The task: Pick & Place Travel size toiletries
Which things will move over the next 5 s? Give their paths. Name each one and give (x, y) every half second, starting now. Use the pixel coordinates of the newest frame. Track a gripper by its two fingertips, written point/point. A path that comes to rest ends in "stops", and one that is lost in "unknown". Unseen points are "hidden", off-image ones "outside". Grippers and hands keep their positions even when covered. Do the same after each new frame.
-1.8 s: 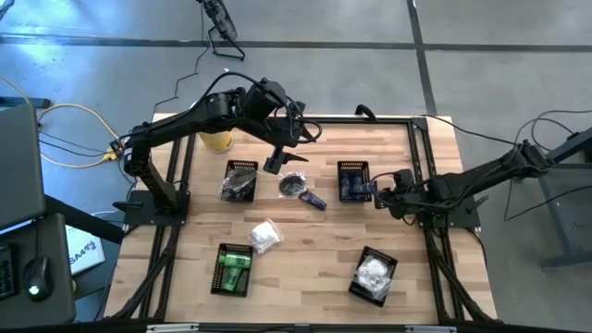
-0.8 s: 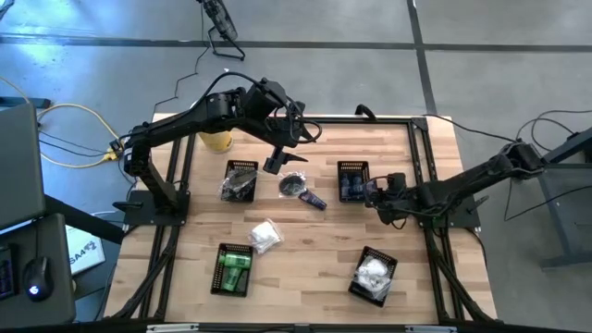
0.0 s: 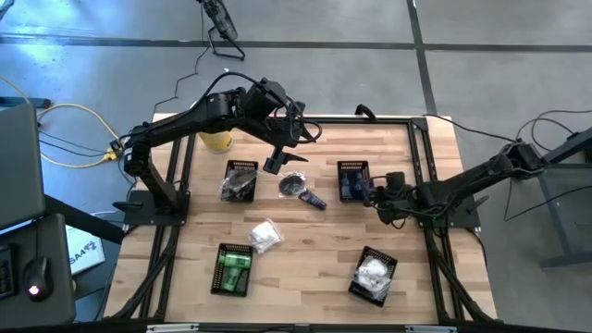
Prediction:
robot's left gripper: (316, 143)/(308, 161) (316, 143)/(308, 161) (316, 143)/(308, 161) (315, 143)/(308, 161) (315, 143)/(308, 161) (315, 143)/(308, 161) (314, 144)/(307, 162) (315, 143)/(308, 161) (334, 166)/(328, 185) (332, 182)/(324, 199) (314, 179)/(310, 189)
robot's right gripper: (370, 187)/(371, 187) (362, 177)/(362, 177) (361, 179)/(361, 179) (362, 172)/(362, 172) (356, 176)/(356, 174) (353, 177)/(357, 169) (350, 171)/(352, 166) (352, 171)/(353, 169) (354, 169)/(354, 167) (354, 166)/(354, 164) (355, 153)/(356, 151)

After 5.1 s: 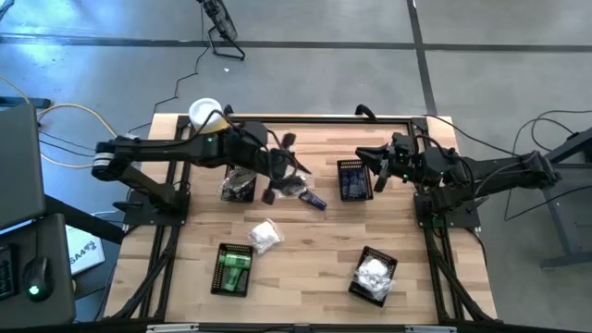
robot's left gripper: (311, 175)/(307, 185) (295, 147)/(294, 157) (300, 158)/(298, 167) (298, 159)/(297, 168) (299, 168)/(297, 176) (297, 180)/(294, 187) (302, 188)/(299, 196) (301, 189)/(299, 197) (300, 188)/(298, 196) (299, 192)/(299, 192) (298, 190)/(298, 190)

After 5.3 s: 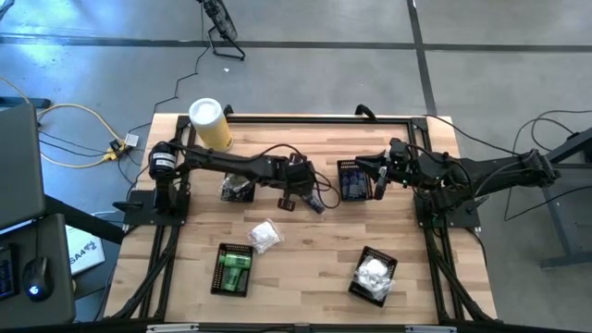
robot's left gripper: (302, 184)/(302, 184) (304, 175)/(304, 175) (293, 172)/(293, 172) (269, 164)/(269, 164) (250, 162)/(250, 162) (247, 166)/(247, 166) (247, 164)/(248, 170) (260, 148)/(261, 157) (272, 145)/(273, 153) (274, 157)/(274, 161) (273, 184)/(273, 186)

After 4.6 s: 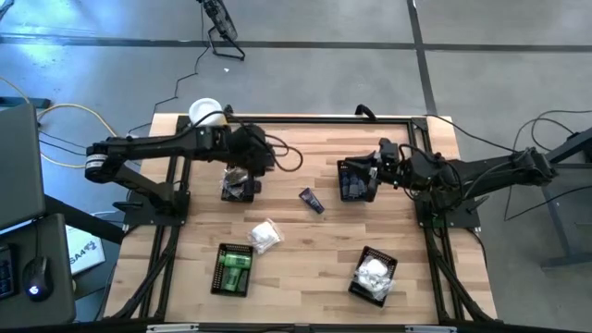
bagged white item: (265, 236) (265, 236) (265, 236) (265, 236) (269, 234) (279, 231) (295, 227) (303, 227) stops
robot's left gripper: (274, 166)/(274, 169) (270, 191)/(270, 193) (266, 216)/(265, 217) (264, 227)/(263, 229) (260, 235)/(259, 236) (275, 233)/(274, 233) (295, 225)/(295, 225) (308, 222)/(308, 222) (317, 217)/(317, 217) (318, 211)/(318, 211) (310, 205)/(310, 205)

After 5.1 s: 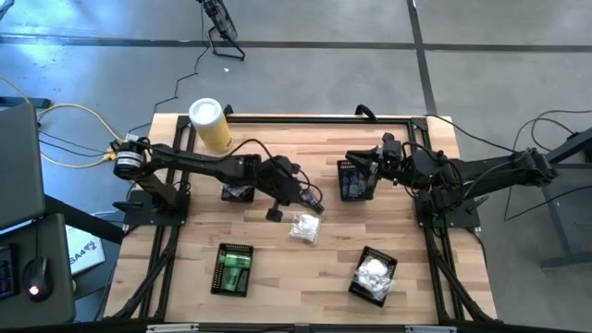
robot's left gripper: (304, 204)/(304, 204) (299, 215)/(299, 215) (300, 217)/(300, 217) (298, 222)/(298, 222) (304, 223)/(304, 223) (314, 224)/(314, 224) (315, 217)/(315, 217) (316, 201)/(316, 201) (307, 183)/(307, 183) (281, 161)/(281, 161) (267, 153)/(267, 153)

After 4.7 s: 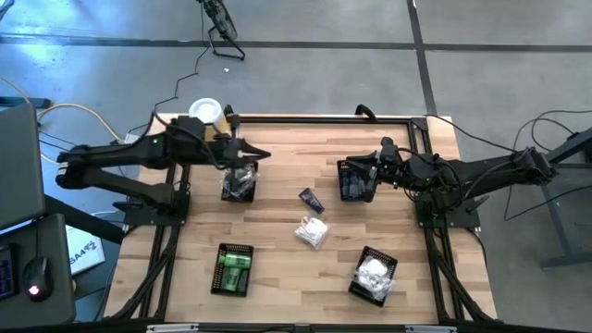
robot's left gripper: (273, 155)/(273, 155) (266, 152)/(266, 152) (266, 148)/(266, 148) stops
robot's right gripper: (345, 160)/(346, 158) (345, 160)/(346, 158) (345, 160)/(346, 158) (345, 160)/(346, 158) (345, 160)/(346, 158) (345, 160)/(346, 158) (345, 160)/(346, 158) (345, 160)/(346, 158) (345, 159)/(346, 157) (343, 158)/(344, 157) (327, 174)/(327, 174)

